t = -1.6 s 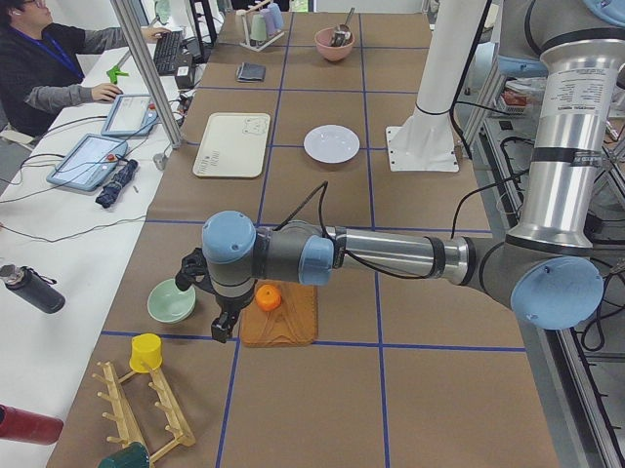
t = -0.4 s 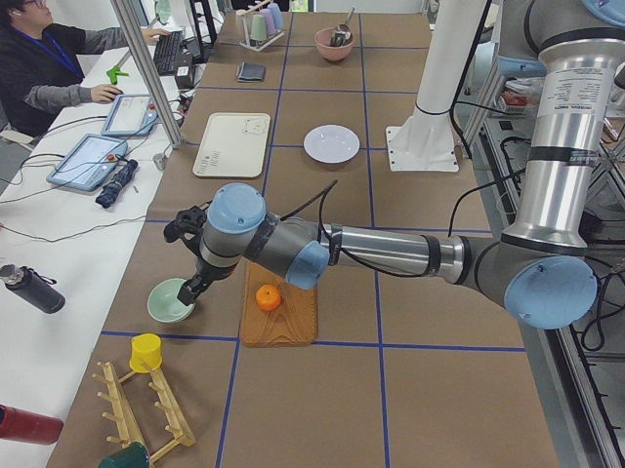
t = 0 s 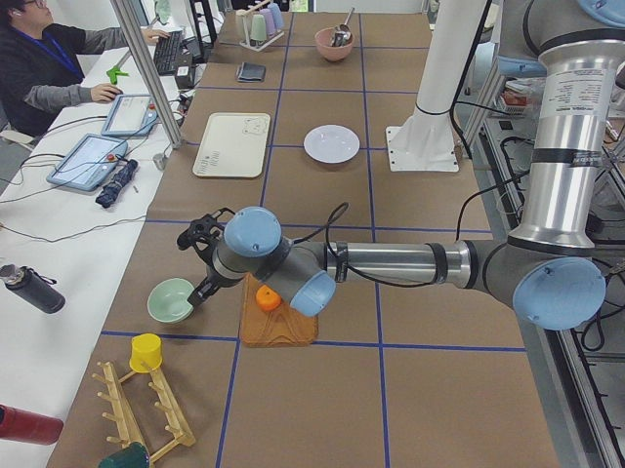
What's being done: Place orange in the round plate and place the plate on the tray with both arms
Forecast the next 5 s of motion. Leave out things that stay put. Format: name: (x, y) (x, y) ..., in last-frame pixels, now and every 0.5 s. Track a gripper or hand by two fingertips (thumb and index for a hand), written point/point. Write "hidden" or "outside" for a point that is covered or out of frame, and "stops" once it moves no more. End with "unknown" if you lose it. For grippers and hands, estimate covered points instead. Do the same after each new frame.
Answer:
orange: (268, 297) (268, 297) (268, 297) (268, 297) (268, 297) (267, 275) (267, 214) (268, 154) (299, 143) (329, 140) (334, 144)
human hand on the left: (113, 88)/(123, 93) (113, 88)/(123, 93) (113, 88)/(123, 93) (113, 88)/(123, 93) (113, 88)/(123, 93) (113, 88)/(123, 93) (113, 88)/(123, 93) (113, 88)/(123, 93) (113, 87)/(123, 93) (113, 86)/(123, 93) (83, 99)/(89, 104)
human hand on the right: (158, 40)/(170, 35) (160, 42)/(172, 37) (162, 44)/(175, 39) (162, 45)/(176, 40) (162, 45)/(176, 40) (161, 46)/(174, 42) (159, 51)/(168, 48) (156, 55)/(163, 54) (153, 53)/(159, 52) (148, 51)/(152, 50) (119, 63)/(125, 67)
robot's left gripper: (200, 299)/(228, 273) (232, 305)/(248, 276) (253, 307)/(264, 280) (259, 310)/(270, 284) (261, 316)/(272, 293) (263, 287)/(272, 268) (246, 222)/(253, 204) (268, 166)/(270, 151) (305, 148)/(304, 137) (329, 150)/(329, 139) (336, 152)/(336, 140)
robot's right gripper: (282, 15)/(278, 9) (281, 45)/(281, 41) (292, 62)/(293, 57) (293, 63)/(294, 58) (293, 63)/(294, 58) (292, 63)/(293, 59) (291, 65)/(294, 62) (293, 71)/(298, 71) (299, 76)/(304, 77) stops

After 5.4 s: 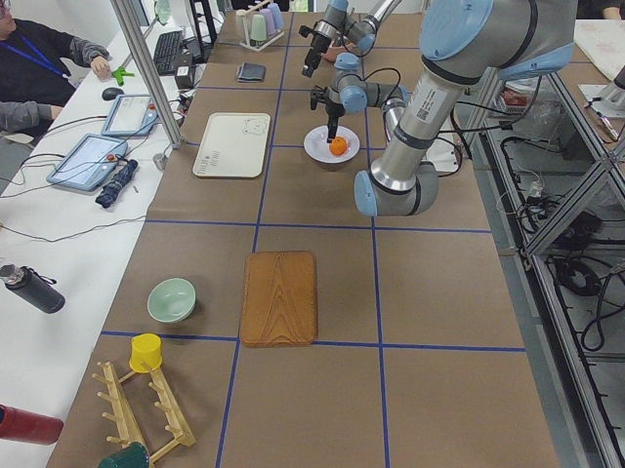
orange: (338, 146) (338, 146) (338, 146) (338, 146) (337, 146) (335, 145) (334, 145) (317, 136) (291, 122) (258, 123) (228, 126)
round white plate: (331, 144) (331, 144) (331, 144) (331, 144) (330, 144) (328, 143) (326, 143) (315, 133) (300, 119) (266, 118) (234, 121)
human hand on the left: (61, 108)/(64, 112) (61, 108)/(64, 112) (80, 101)/(86, 105) (103, 92)/(112, 97) (107, 86)/(117, 92) (94, 82)/(102, 88) (81, 78)/(88, 85) (76, 77)/(83, 84) stops
human hand on the right: (98, 71)/(106, 79) (96, 73)/(104, 81) (88, 76)/(90, 84) (79, 80)/(74, 87) (73, 83)/(66, 90) (71, 85)/(66, 94) stops
robot's left gripper: (327, 144)/(328, 130) (282, 163)/(288, 147) (251, 207)/(261, 188) (226, 281)/(238, 254) (222, 328)/(234, 295) (225, 332)/(237, 299) (225, 333)/(237, 299) (229, 335)/(241, 301) (239, 342)/(249, 307) (255, 349)/(260, 313) (260, 348)/(266, 312)
robot's right gripper: (303, 80)/(307, 82) (308, 87)/(314, 91) (319, 104)/(326, 110) (332, 119)/(339, 122) (341, 131)/(347, 133) (342, 138)/(346, 139) (338, 131)/(338, 131) (334, 121)/(334, 121) (318, 108)/(319, 108) (284, 95)/(285, 96) (252, 113)/(252, 114)

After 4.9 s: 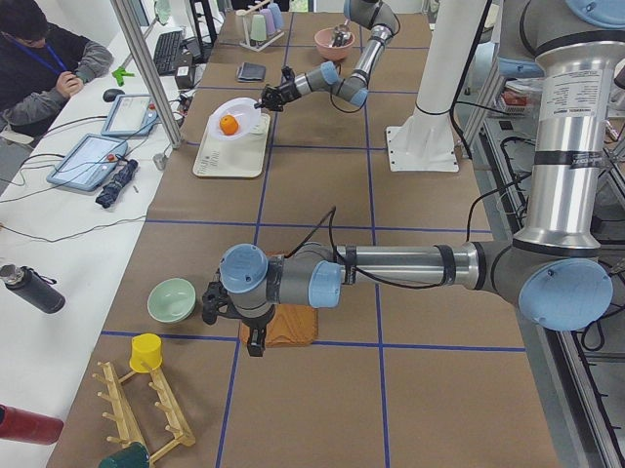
orange: (228, 125) (228, 135) (228, 143) stops
round white plate: (234, 119) (234, 131) (235, 140) stops
human hand on the right: (68, 87)/(64, 96) (68, 86)/(64, 94) (68, 85)/(63, 94) (68, 85)/(63, 94) (65, 72)/(59, 78) (58, 46)/(49, 47) (54, 25)/(43, 20) (57, 15)/(47, 10) (61, 8)/(51, 1) (66, 6)/(55, 1) (71, 4)/(60, 1)
robot's left gripper: (260, 348)/(265, 312) (259, 346)/(265, 310) (259, 344)/(265, 308) (260, 344)/(265, 308) (260, 344)/(265, 309) (258, 334)/(266, 299) (265, 329)/(275, 295) stops
robot's right gripper: (254, 111)/(255, 112) (247, 124)/(248, 125) (257, 130)/(261, 133) (269, 128)/(276, 124) (268, 106)/(270, 94) (265, 62)/(263, 49) (273, 24)/(270, 13) (302, 14)/(299, 4) stops

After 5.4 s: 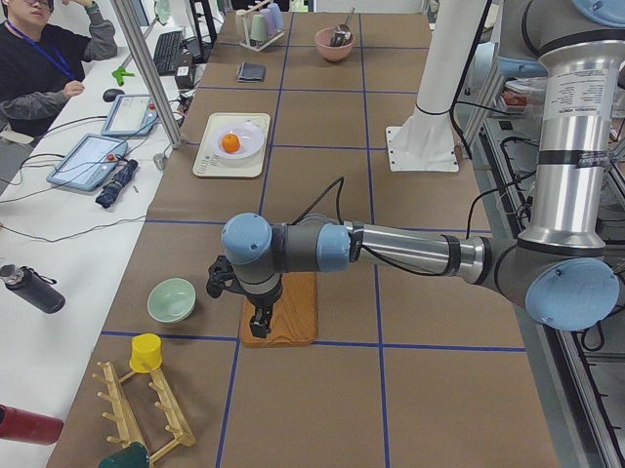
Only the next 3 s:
human hand on the right: (74, 3)/(63, 1) (66, 6)/(55, 1) (58, 9)/(47, 2) stops

